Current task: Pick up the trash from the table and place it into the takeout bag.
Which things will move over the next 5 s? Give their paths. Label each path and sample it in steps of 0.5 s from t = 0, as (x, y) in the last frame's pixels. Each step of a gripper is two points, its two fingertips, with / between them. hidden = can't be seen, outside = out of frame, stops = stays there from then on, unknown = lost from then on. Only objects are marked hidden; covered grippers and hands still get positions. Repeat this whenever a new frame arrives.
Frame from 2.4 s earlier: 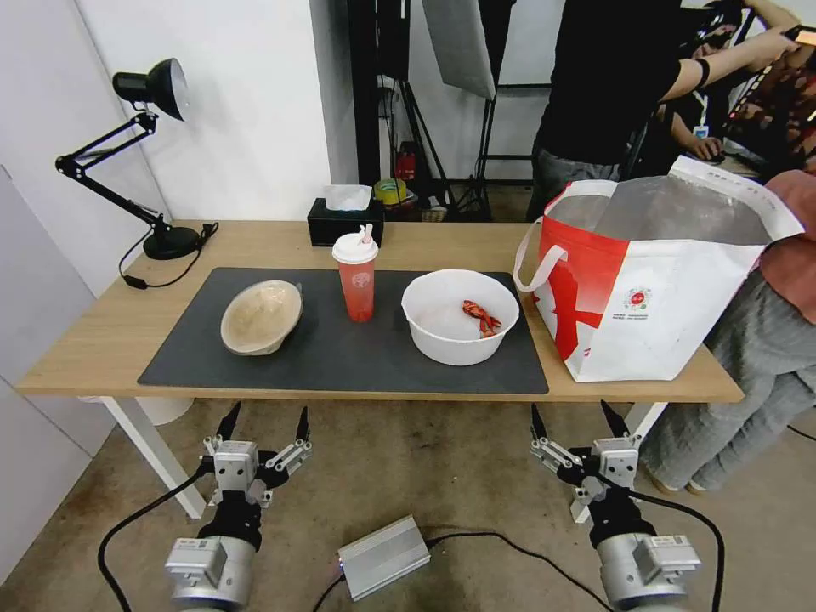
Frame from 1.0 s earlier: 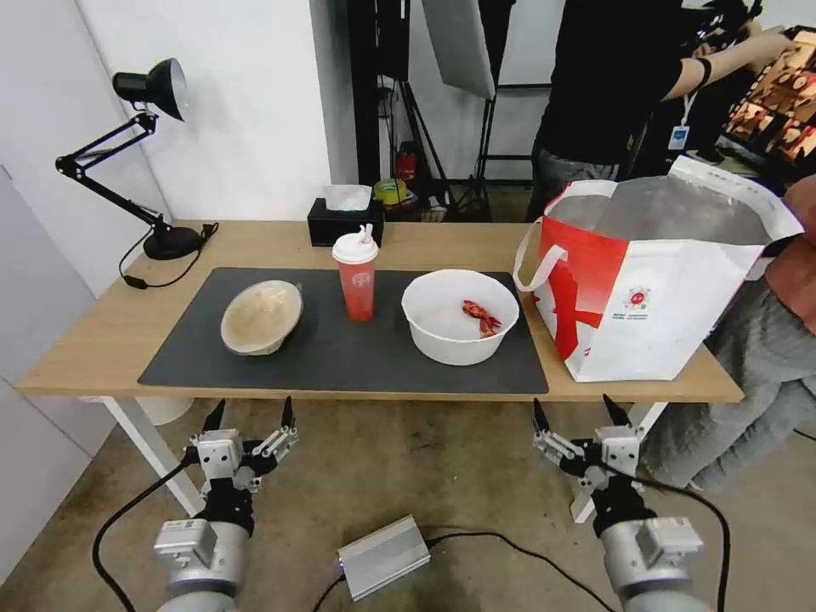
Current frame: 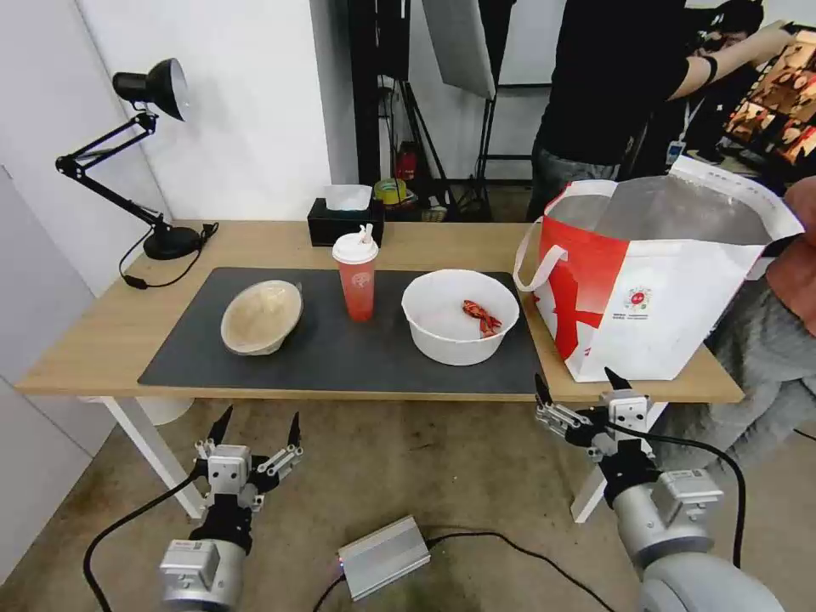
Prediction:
robot's left gripper: (229, 412)/(298, 416) (229, 413)/(299, 418) (225, 412)/(295, 416) (221, 413)/(293, 416) (219, 414)/(291, 417) (215, 415)/(287, 417) stops
robot's right gripper: (608, 371)/(538, 377) (578, 349)/(511, 362) (554, 312)/(490, 337) (515, 280)/(463, 328) (489, 273)/(448, 321) (471, 281)/(435, 327) (464, 288)/(430, 326) (456, 287)/(423, 323) (445, 283)/(411, 318) (439, 291)/(405, 324) (441, 298)/(405, 330)

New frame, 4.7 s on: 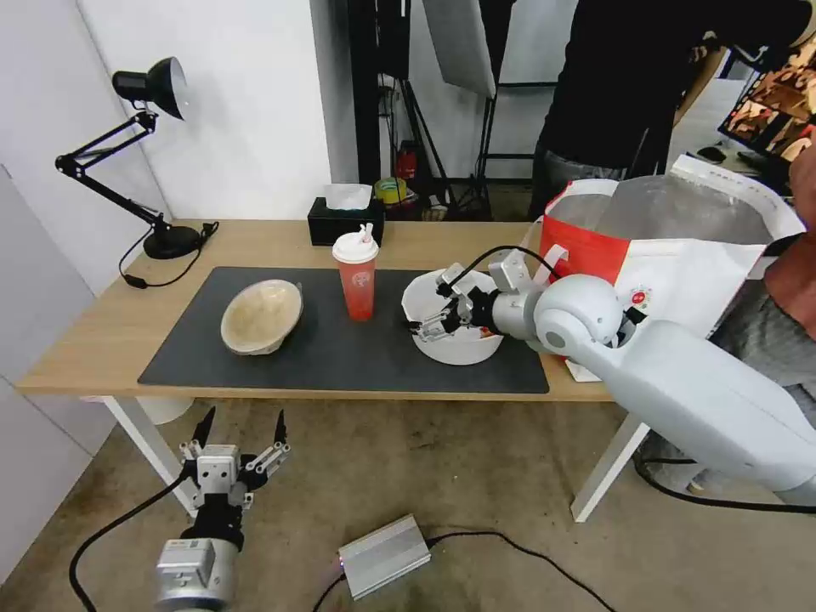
white plastic bowl with food scraps: (460, 316) (460, 316) (460, 316) (460, 316) (460, 316) (460, 316) (460, 316) (460, 316) (460, 315) (477, 309) (479, 306)
robot's right gripper: (440, 293)/(404, 325) (441, 301)/(405, 332) (446, 307)/(410, 337) (453, 309)/(417, 338) (456, 310)/(420, 339) (460, 312)/(424, 340) (456, 312)/(421, 340) (454, 313)/(419, 341) (453, 315)/(418, 343) (445, 320)/(417, 342) (440, 325)/(414, 345)

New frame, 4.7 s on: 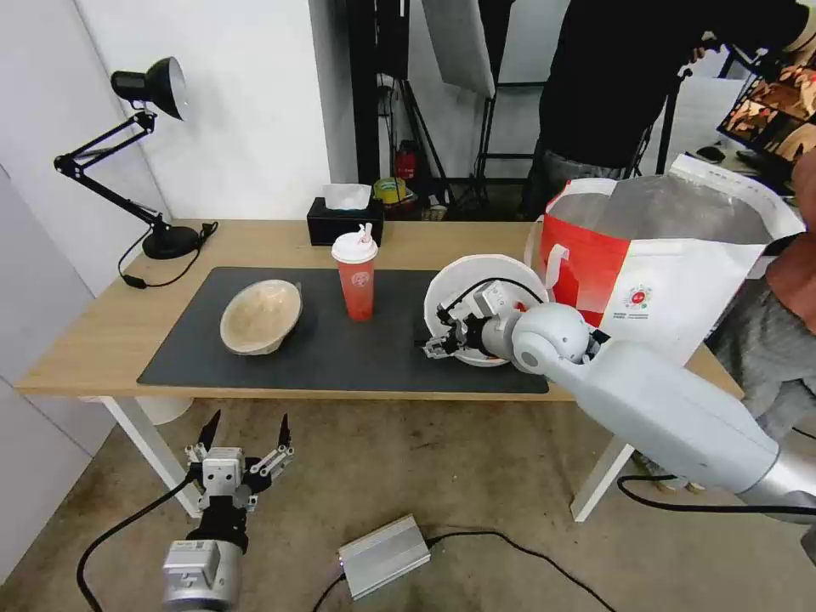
white plastic bowl with food scraps: (486, 310) (474, 303) (462, 297) (465, 306) (466, 313) (454, 315) (433, 308) (428, 271) (462, 222) (513, 179) (564, 135)
robot's right gripper: (445, 322)/(417, 344) (434, 328)/(414, 344) (427, 332)/(424, 335) (428, 336)/(428, 336) (423, 335)/(423, 335) (410, 339)/(410, 339) (389, 343)/(389, 343) (382, 308)/(382, 308) (397, 238)/(397, 239) (450, 179)/(450, 179) (509, 159)/(509, 159)

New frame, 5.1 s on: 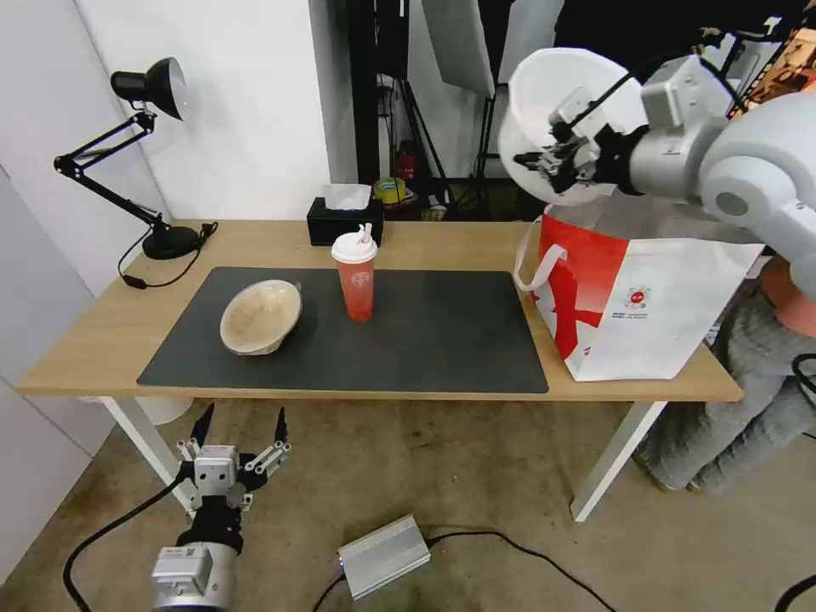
white plastic bowl with food scraps: (574, 126) (612, 148) (650, 170) (664, 179) (654, 190) (642, 201) (635, 207) hidden hidden hidden hidden
robot's right gripper: (520, 158)/(520, 158) (576, 174)/(576, 175) (598, 201)/(598, 201) (607, 211)/(607, 211) (598, 223)/(598, 223) (590, 229)/(590, 229) (597, 220)/(581, 234) (614, 201)/(578, 233) (603, 168)/(560, 202) (569, 132)/(506, 171) (588, 142)/(517, 178)

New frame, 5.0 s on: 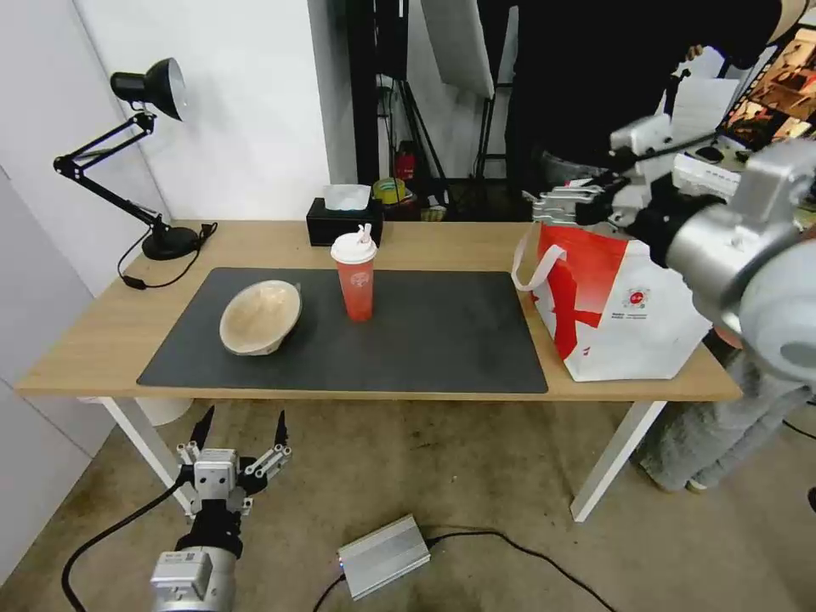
robot's right gripper: (588, 142)/(517, 178) (653, 192)/(567, 222) (642, 287)/(560, 304) (617, 335)/(547, 354) (578, 368)/(520, 397) (592, 375)/(531, 396) (615, 383)/(550, 396) (625, 397)/(559, 406) (627, 407)/(562, 412) (617, 408)/(552, 413) (580, 386)/(518, 396)

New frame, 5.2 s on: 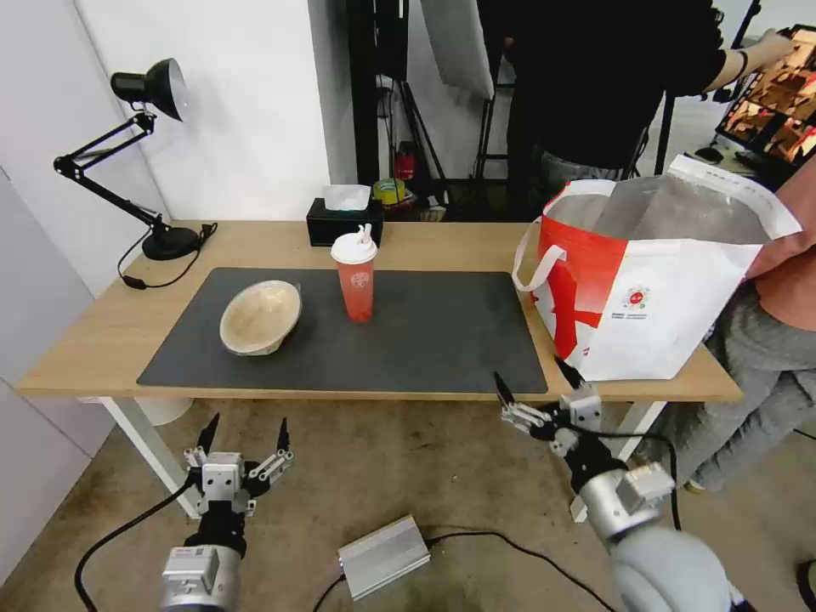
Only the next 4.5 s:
robot's left gripper: (216, 419)/(286, 422) (215, 416)/(286, 420) (209, 412)/(282, 416) (207, 409)/(281, 413) (206, 411)/(279, 415) (204, 412)/(278, 415) stops
robot's right gripper: (558, 360)/(498, 376) (523, 311)/(467, 333) (508, 280)/(454, 302) (481, 281)/(431, 303) (421, 272)/(376, 294) (429, 273)/(386, 289) (431, 275)/(389, 288) (416, 277)/(375, 289) (412, 276)/(371, 290) (409, 276)/(369, 290)

